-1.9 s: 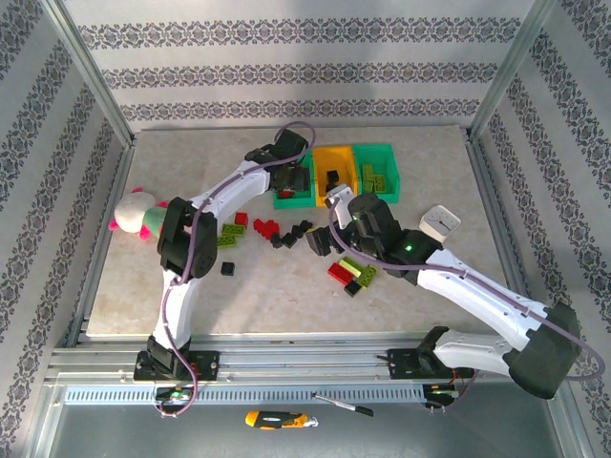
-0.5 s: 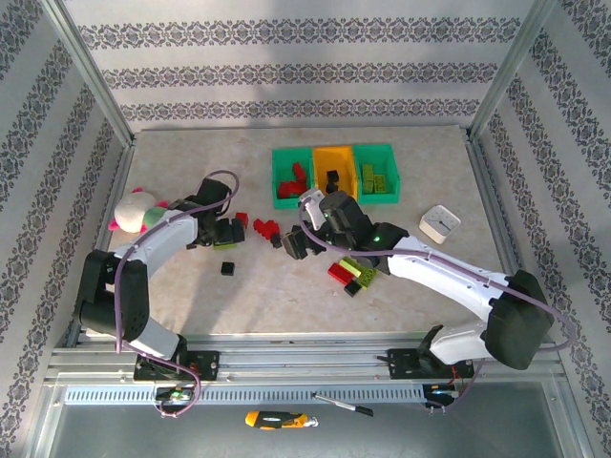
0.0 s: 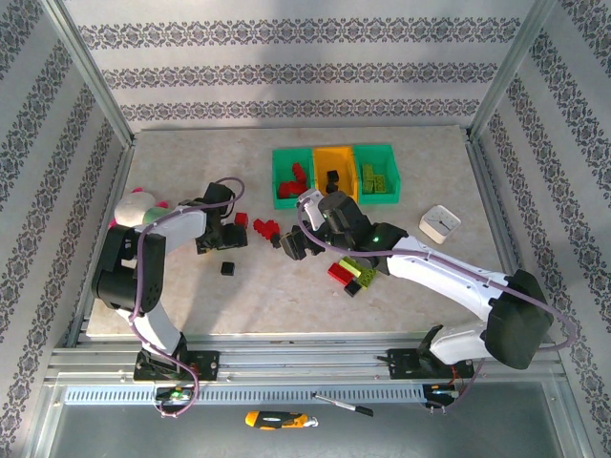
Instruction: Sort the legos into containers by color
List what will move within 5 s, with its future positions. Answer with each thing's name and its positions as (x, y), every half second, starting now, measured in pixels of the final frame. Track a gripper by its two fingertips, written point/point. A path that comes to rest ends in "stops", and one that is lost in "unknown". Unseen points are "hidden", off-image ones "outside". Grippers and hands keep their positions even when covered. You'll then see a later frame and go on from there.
lime green lego brick: hidden hidden (280, 263) (280, 263) hidden hidden hidden (346, 199) hidden hidden hidden
robot's left gripper: (212, 248)/(239, 243) (232, 246)/(253, 245) (263, 258)/(291, 263) (214, 247)/(246, 239) (202, 256)/(230, 240) (204, 255)/(232, 238) (213, 249)/(240, 234) (264, 235)/(291, 241) (297, 219)/(322, 236) (298, 213)/(323, 233) (295, 222)/(316, 250)
robot's right gripper: (285, 239)/(313, 220) (285, 238)/(312, 220) (305, 250)/(333, 233) (288, 255)/(312, 237) (275, 265)/(291, 251) (276, 267)/(288, 256) (286, 259)/(293, 253) (341, 208)/(350, 207) (375, 183)/(383, 185) (366, 172)/(382, 175) (367, 197)/(393, 201)

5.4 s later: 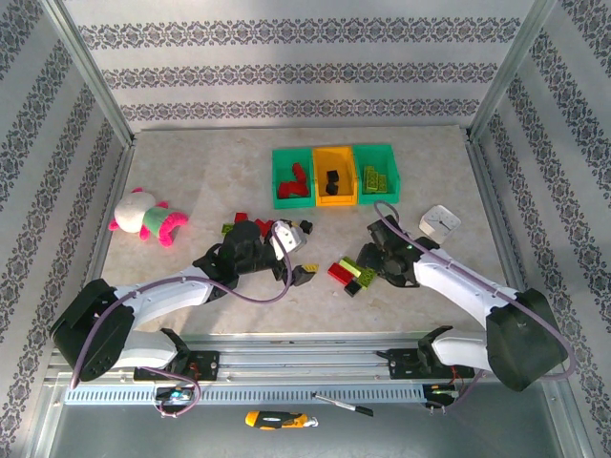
lime green lego brick: (367, 277) (368, 278) (375, 269) (384, 213) (377, 178) (377, 176) hidden (382, 170) stops
robot's left gripper: (302, 233)/(317, 265) (304, 238)/(316, 271) (304, 238)/(317, 271) (300, 227)/(320, 253) (302, 223)/(323, 248) (295, 215)/(321, 235) (266, 215)/(299, 222) (232, 210)/(258, 210) (234, 215)/(250, 217) (237, 215)/(245, 216) (259, 173)/(268, 175)
robot's right gripper: (366, 260)/(390, 272) (365, 268)/(380, 279) (372, 267)/(381, 273) (386, 199)/(395, 203) (377, 160)/(385, 162) (372, 152)/(395, 158) (352, 178)/(380, 177) (312, 224)/(337, 213) (302, 231)/(327, 218) (299, 232)/(327, 217) (301, 226)/(329, 211)

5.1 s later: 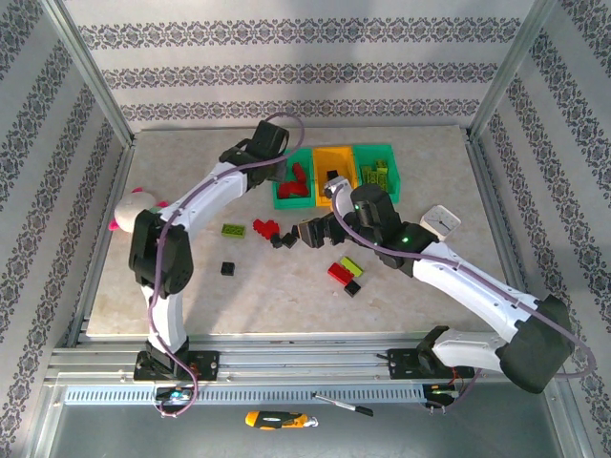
small black lego brick: (352, 287) (352, 287) (352, 287) (352, 287) (352, 287) hidden hidden hidden hidden (338, 186) (338, 185)
robot's left gripper: (267, 165)/(276, 167) (288, 160)/(297, 163) (274, 155)/(301, 166) (278, 197)/(302, 222) (290, 237)/(304, 272) (290, 246)/(303, 280) (289, 241)/(304, 275) (288, 227)/(309, 257) (287, 224)/(311, 250) (266, 215)/(295, 235) (209, 224)/(242, 225)
robot's right gripper: (302, 224)/(330, 209) (313, 222)/(343, 208) (328, 228)/(359, 219) (340, 269)/(371, 261) (339, 293)/(363, 286) (344, 293)/(355, 290) (343, 277)/(352, 275) (338, 201)/(346, 201) (332, 173)/(347, 172) (317, 182)/(348, 175) (283, 226)/(310, 208)

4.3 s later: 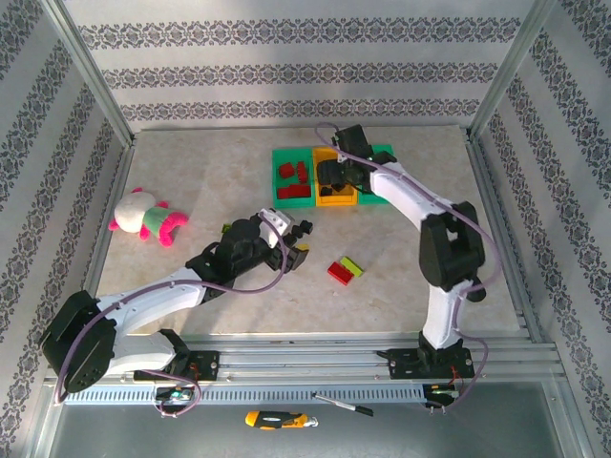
lime green lego brick: (233, 230) (233, 230) (233, 230) (241, 236) (255, 247) (266, 253) (266, 253) (266, 253) (267, 256) (270, 259) hidden
robot's left gripper: (278, 221)/(304, 244) (229, 215)/(262, 224) (206, 227)/(234, 224) (229, 225)/(244, 223) (254, 244)/(268, 242) (220, 231)/(241, 223) (191, 236)/(218, 222) (190, 236)/(217, 221) (190, 236)/(218, 221) (192, 236)/(220, 223) (231, 215)/(260, 218)
robot's right gripper: (324, 174)/(351, 171) (297, 215)/(326, 201) (266, 233)/(291, 213) (268, 234)/(293, 214) (274, 242)/(299, 221) (264, 244)/(289, 227) (250, 255)/(273, 239) (251, 257)/(267, 243) (261, 264)/(271, 252) (266, 258)/(272, 252) (302, 220)/(310, 217)

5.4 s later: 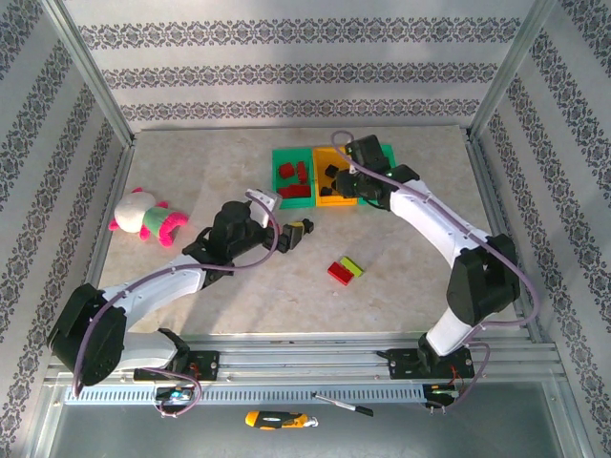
lime green lego brick: (351, 266) (351, 266) (351, 266) (351, 266) (353, 266) (355, 266) (360, 266) (365, 262) (373, 207) (375, 179) (374, 179)
robot's left gripper: (272, 208)/(300, 225) (291, 205)/(317, 226) (291, 204)/(317, 226) (281, 208)/(309, 229) (269, 224)/(295, 245) (282, 235)/(301, 263) (284, 237)/(302, 265) (281, 231)/(302, 258) (290, 219)/(313, 240) (306, 220)/(329, 239) (306, 214)/(330, 233)
robot's right gripper: (343, 184)/(351, 183) (367, 166)/(375, 167) (363, 154)/(377, 156) (360, 164)/(387, 165) (336, 227)/(366, 222) (345, 265)/(368, 262) (354, 261)/(373, 260) (359, 260)/(368, 260) (365, 208)/(374, 209) (373, 165)/(381, 164) (369, 168)/(392, 167)

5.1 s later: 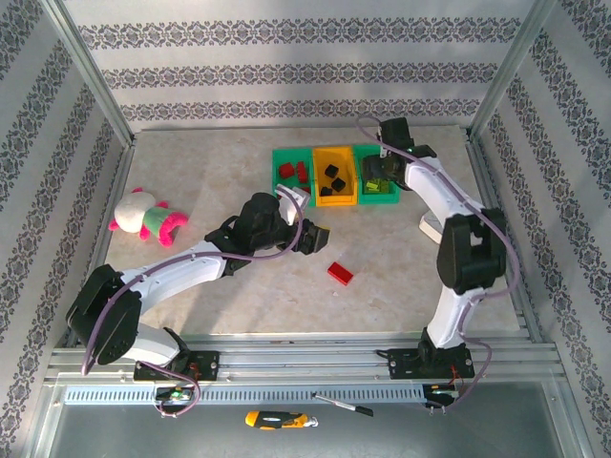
small black lego brick: (227, 269) (227, 269) (227, 269) (227, 268) hidden hidden hidden hidden (324, 172) stops
robot's left gripper: (302, 213)/(327, 230) (248, 230)/(281, 234) (219, 266)/(244, 267) (221, 271)/(237, 272) (233, 257)/(243, 258) (281, 201)/(290, 202) (320, 172)/(329, 174) (319, 166)/(341, 173) (287, 162)/(319, 169) (243, 203)/(276, 206) (241, 222)/(270, 237)
robot's right gripper: (371, 170)/(396, 169) (330, 216)/(358, 205) (301, 244)/(326, 226) (302, 245)/(327, 227) (306, 239)/(332, 220) (327, 225)/(358, 208) (336, 225)/(367, 210) (339, 227)/(371, 213) (331, 260)/(360, 244) (328, 274)/(350, 262) (332, 273)/(341, 268)

